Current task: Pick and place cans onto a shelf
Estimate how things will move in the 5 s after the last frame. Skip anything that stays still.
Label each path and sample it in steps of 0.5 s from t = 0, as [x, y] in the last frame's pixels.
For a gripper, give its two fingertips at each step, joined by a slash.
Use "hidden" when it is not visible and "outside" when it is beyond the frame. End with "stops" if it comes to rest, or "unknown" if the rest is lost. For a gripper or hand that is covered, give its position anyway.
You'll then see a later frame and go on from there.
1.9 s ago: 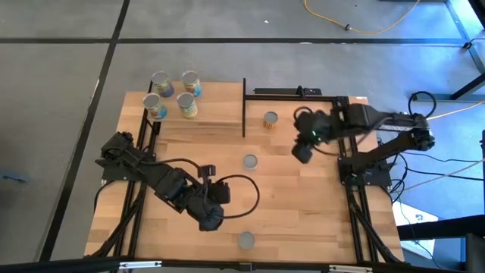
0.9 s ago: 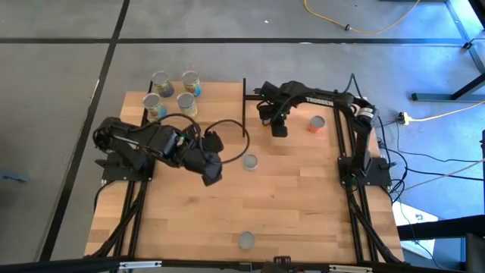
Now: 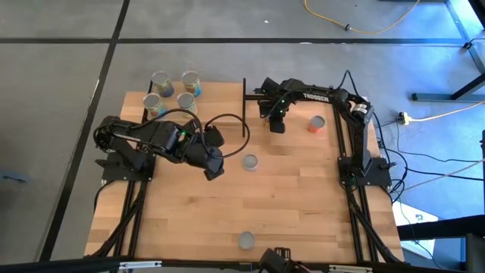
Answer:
orange striped can: [270, 120] hidden hidden hidden hidden [269, 106] [244, 100] [237, 104] [230, 107] stops
robot's left gripper: [217, 146]/[218, 149] [217, 146]/[218, 149] [217, 147]/[218, 149] [216, 148]/[218, 151] [216, 148]/[217, 151] [214, 147]/[215, 150] [207, 143]/[208, 146] [200, 139]/[201, 141] stops
robot's right gripper: [271, 126]/[271, 123] [267, 122]/[268, 120] [267, 119]/[267, 119] [270, 122]/[270, 122] [279, 120]/[279, 120] [274, 111]/[274, 111] [249, 105]/[249, 105] [232, 109]/[232, 109] stops

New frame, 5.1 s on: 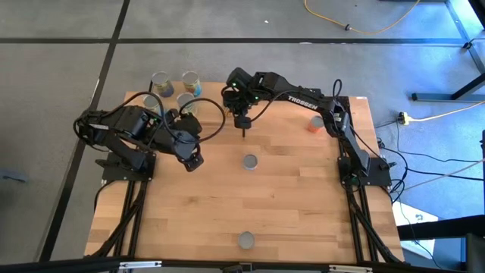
robot's left gripper: [200, 139]/[202, 141] [200, 139]/[202, 141] [201, 133]/[202, 136] [214, 131]/[214, 131] [235, 128]/[235, 128] [235, 121]/[235, 121] [232, 110]/[232, 110] [236, 114]/[236, 114] [233, 108]/[233, 108] [227, 101]/[227, 101] [226, 102]/[226, 102]
robot's right gripper: [230, 112]/[230, 110] [229, 108]/[229, 104] [243, 93]/[243, 93] [273, 80]/[273, 80] [290, 80]/[290, 79] [292, 86]/[292, 85] [292, 87]/[292, 86] stops

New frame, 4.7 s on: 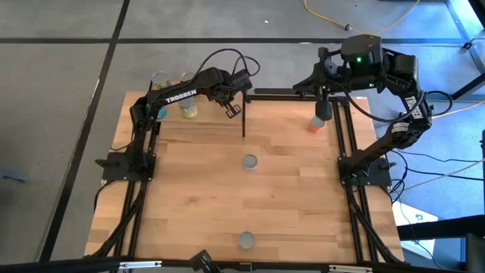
robot's left gripper: [225, 98]/[225, 98] [222, 107]/[222, 107] [217, 99]/[217, 99] [214, 95]/[214, 95] [213, 92]/[213, 92] [221, 108]/[221, 108] [218, 102]/[218, 102] [207, 93]/[207, 93] stops
robot's right gripper: [294, 88]/[294, 88] [294, 89]/[294, 89] [294, 90]/[294, 90] [290, 95]/[290, 95] [290, 96]/[290, 95] [301, 92]/[301, 92] [312, 81]/[312, 81] [321, 116]/[321, 116] [320, 128]/[321, 126] [314, 126]/[316, 124] [313, 127]/[316, 124]

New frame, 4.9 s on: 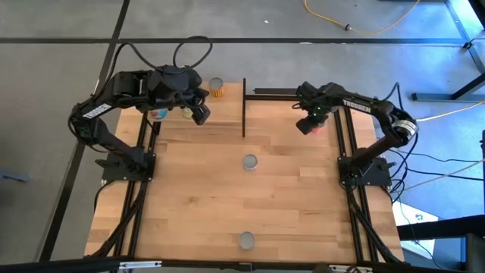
red can: [316, 124] [316, 124] [316, 124] [315, 123] hidden [269, 93] [240, 99] [231, 107] [227, 109] stops
robot's left gripper: [209, 93]/[209, 93] [209, 93]/[209, 93] [209, 93]/[209, 93] [209, 93]/[209, 93] [209, 93]/[209, 93] [208, 92]/[208, 92] [202, 91]/[202, 91] stops
robot's right gripper: [313, 126]/[315, 124] [313, 128]/[315, 126] [313, 128]/[316, 126] [314, 124]/[314, 124] [306, 108]/[306, 108] [276, 95]/[276, 94] [245, 106]/[245, 106] [234, 114]/[234, 114] [235, 112]/[235, 111] [231, 114]/[231, 112] [226, 111]/[227, 109]

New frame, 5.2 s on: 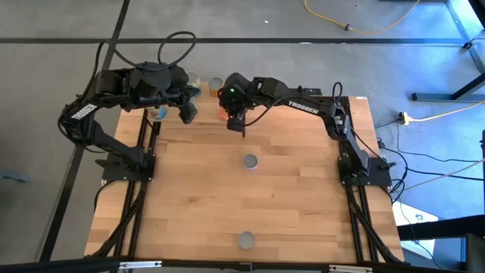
robot's left gripper: [199, 90]/[199, 90] [199, 90]/[199, 90] [199, 90]/[199, 90] [199, 90]/[199, 90] [199, 90]/[199, 90] [199, 90]/[199, 90] [193, 95]/[193, 95] [201, 115]/[203, 118] [214, 138]/[214, 142] [228, 152]/[227, 155] [244, 152]/[243, 156]
robot's right gripper: [226, 111]/[227, 109] [226, 111]/[226, 109] [229, 111]/[229, 109] [236, 113]/[236, 112] [234, 112]/[234, 112] [227, 115]/[227, 114] [232, 111]/[232, 111] [243, 101]/[243, 101] [265, 107]/[265, 107] [295, 113]/[295, 113] [313, 109]/[313, 109]

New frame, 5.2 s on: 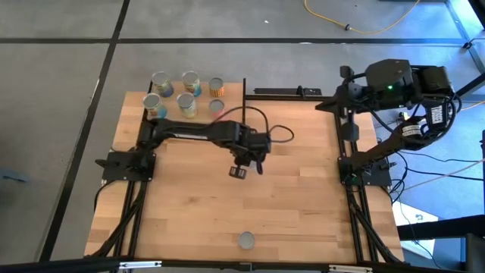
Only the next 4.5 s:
robot's left gripper: [249, 156]/[248, 160] [255, 166]/[254, 169] [256, 166]/[256, 169] stops

